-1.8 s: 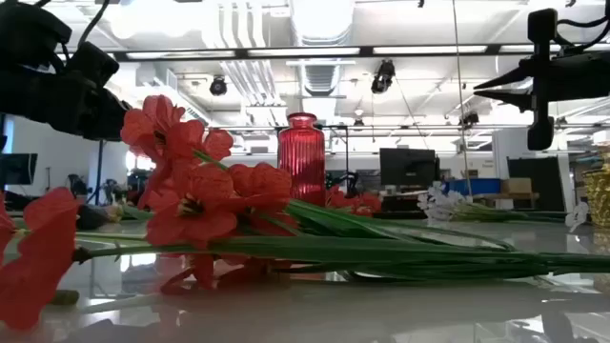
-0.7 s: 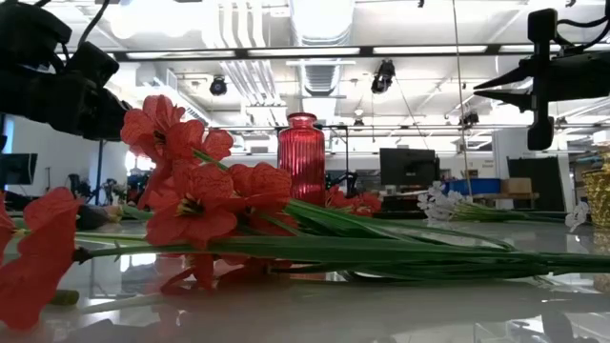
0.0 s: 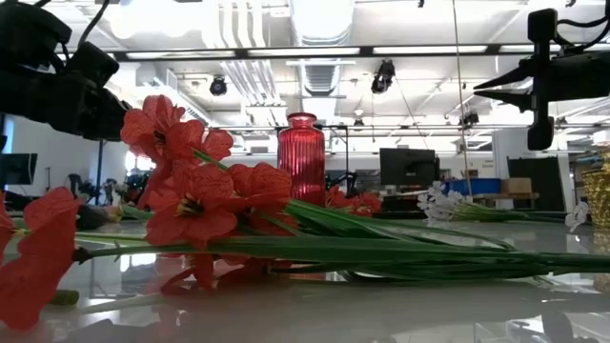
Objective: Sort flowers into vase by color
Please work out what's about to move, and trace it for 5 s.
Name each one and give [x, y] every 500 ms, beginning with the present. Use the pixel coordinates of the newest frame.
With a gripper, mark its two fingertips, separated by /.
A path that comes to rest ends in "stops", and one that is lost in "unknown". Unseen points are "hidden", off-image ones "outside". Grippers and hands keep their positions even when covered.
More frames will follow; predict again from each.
white flower sprig with long leaves: [583, 217] [583, 217] [583, 217] [583, 217] [583, 217] [583, 217] [583, 217] [583, 217] [574, 213] [562, 212] [430, 70]
robot's right gripper: [473, 97]/[473, 98] [473, 97]/[473, 98] [470, 94]/[470, 95] [473, 68]/[473, 69] [458, 84]/[459, 85] [448, 90]/[450, 93] [511, 37]/[534, 63] outside outside outside [466, 31]/[467, 32]

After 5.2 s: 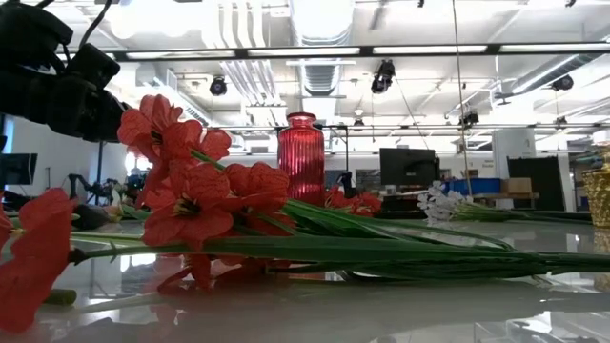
white flower sprig with long leaves: [377, 13] [323, 32] [301, 46] [301, 55] [304, 62] [310, 66] stops
peach rose stem: [56, 296] [56, 296] [56, 296] [56, 296] [56, 296] [56, 296] [56, 296] [55, 296] [51, 294] hidden [81, 55]
robot's left gripper: [167, 137]/[165, 137] [167, 138]/[165, 137] [168, 134]/[167, 130] [173, 68]/[171, 58] [148, 38]/[147, 33] [68, 44]/[64, 36] outside outside outside outside [92, 67]/[92, 67]
robot's right gripper: outside outside outside [298, 18]/[308, 25] [303, 18]/[326, 37] outside outside outside outside outside outside

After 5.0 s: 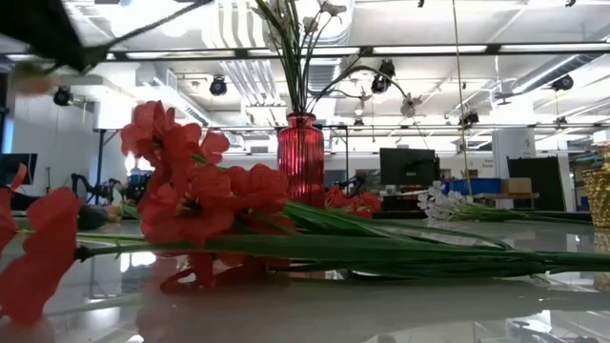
peach rose stem: [81, 55] [116, 10] hidden hidden hidden hidden hidden hidden hidden hidden [258, 27]
robot's left gripper: [92, 67]/[92, 67] [145, 2]/[145, 2] outside outside outside outside outside outside outside outside [19, 70]/outside

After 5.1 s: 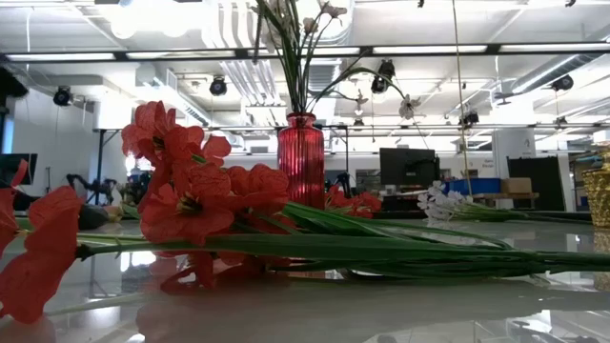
peach rose stem: [258, 27] [313, 38] [321, 43] [313, 47] [309, 53] [306, 60] [304, 62] stops
robot's left gripper: [19, 92]/outside [72, 103]/[62, 78] [165, 104]/[165, 87] [222, 108]/[220, 95] [242, 106]/[243, 89] [190, 98]/[189, 86] [166, 104]/[165, 94] [169, 117]/[168, 111] [168, 125]/[170, 117] [178, 116]/[181, 109] [180, 107]/[182, 99]
robot's right gripper: outside outside outside outside outside [312, 15]/[318, 21] outside/[374, 2] [410, 41]/[427, 48] [466, 136]/[479, 135] [495, 196]/[514, 190] [503, 226]/[513, 221]

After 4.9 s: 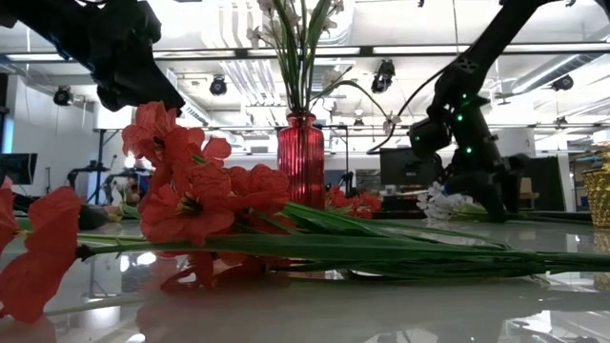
white flower bunch: [477, 209] [453, 202] [406, 97] [377, 21] [337, 22] [315, 28] [318, 36] [312, 43] [306, 50] [301, 54] [300, 58]
robot's left gripper: [180, 112]/[182, 105] [183, 83]/[183, 77] [195, 93]/[195, 87] [217, 102]/[217, 95] [226, 124]/[225, 118] [243, 141]/[243, 131] [261, 142]/[261, 130] [281, 127]/[282, 112] [284, 122]/[284, 111] [225, 110]/[222, 102] [184, 153]/[192, 148]
robot's right gripper: [503, 225]/[515, 219] [482, 210]/[482, 210] [390, 102]/[390, 102] [371, 7]/[371, 8] outside outside outside [309, 34]/[310, 34] [302, 72]/[309, 75] [290, 54]/[310, 67] [299, 21]/[321, 41]

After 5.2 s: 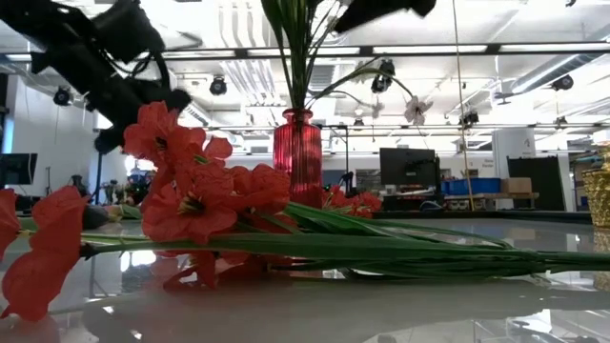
peach rose stem: [138, 213] [138, 213] [138, 213] [138, 213] [145, 204] [169, 144] [200, 35] [209, 25] [216, 20] [222, 23] [229, 27]
robot's left gripper: [175, 166]/[186, 162] [144, 191]/[161, 185] [147, 213]/[164, 207] [151, 222]/[166, 218] [150, 218]/[151, 218] [198, 110]/[198, 110] outside outside outside outside outside
robot's right gripper: [312, 4]/[335, 26] outside outside outside outside outside outside outside outside outside outside

